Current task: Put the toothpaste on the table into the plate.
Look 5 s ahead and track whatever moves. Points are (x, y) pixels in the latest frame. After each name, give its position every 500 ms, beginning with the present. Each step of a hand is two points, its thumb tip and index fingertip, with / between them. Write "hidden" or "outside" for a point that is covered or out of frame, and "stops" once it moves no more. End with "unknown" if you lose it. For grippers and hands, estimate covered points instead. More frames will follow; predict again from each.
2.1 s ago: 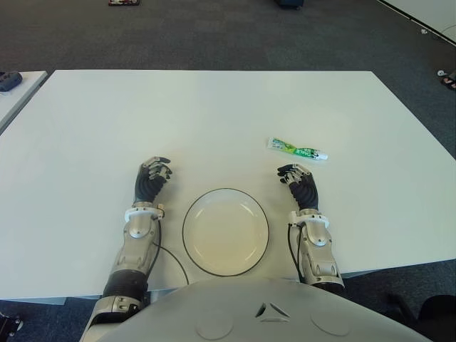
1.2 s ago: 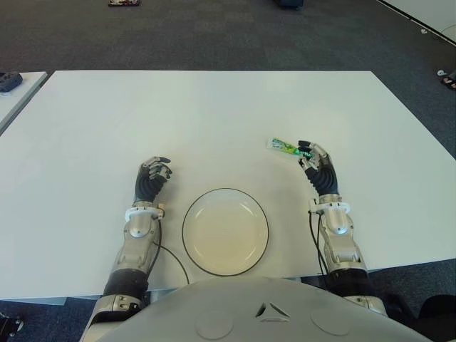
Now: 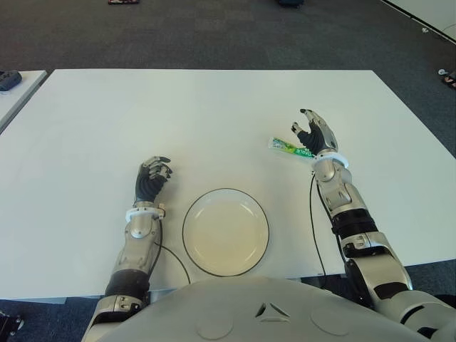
right robot hand: (294, 123)/(301, 110) (291, 128)/(298, 118) (289, 137)/(296, 129) (288, 142)/(294, 133) (287, 142)/(293, 134) (286, 143)/(291, 134) (282, 145)/(293, 128) (281, 146)/(294, 128) (286, 141)/(292, 128) (291, 140)/(294, 130) (296, 138)/(297, 128)

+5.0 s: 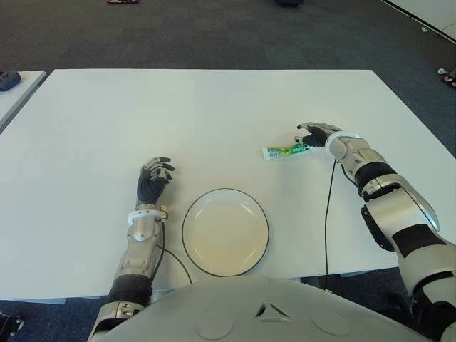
right robot hand: (296, 138)/(297, 128) (297, 141)/(296, 129) (298, 150)/(295, 137) (297, 154)/(294, 141) (296, 156)/(292, 143) (294, 156)/(290, 143) (294, 155)/(290, 138) (304, 151)/(298, 136) (303, 150)/(296, 136) (303, 150)/(298, 138) (304, 149)/(299, 139)

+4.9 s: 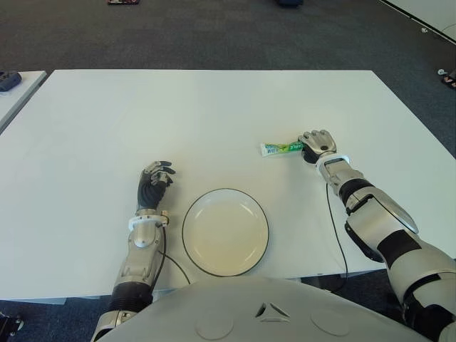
green toothpaste tube: (289, 148) (289, 148) (291, 145) (291, 145) (290, 141) (278, 127) (261, 132) (241, 150) (229, 186) (224, 209) (222, 222)
right robot hand: (304, 150)/(299, 139) (304, 149)/(299, 140) (302, 148)/(299, 139) (302, 146)/(299, 138) (301, 143)/(297, 135) (290, 129)/(287, 119) (274, 129)/(269, 120) (254, 139)/(246, 130) (239, 172)/(227, 164) (232, 191)/(218, 185) (231, 203)/(214, 197)

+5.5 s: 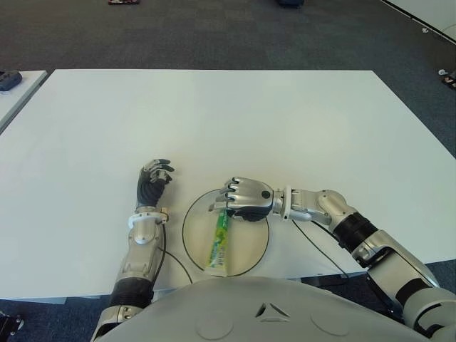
green toothpaste tube: (221, 236) (209, 225) (214, 223) stops
right robot hand: (231, 214)/(209, 209) (231, 227)/(201, 207) (232, 229)/(205, 206) (229, 213)/(199, 192) (232, 184)/(215, 146) (236, 154)/(231, 100) (246, 138)/(248, 81) (265, 141)/(267, 101) (284, 145)/(286, 121) (290, 153)/(291, 137) (288, 162)/(287, 147)

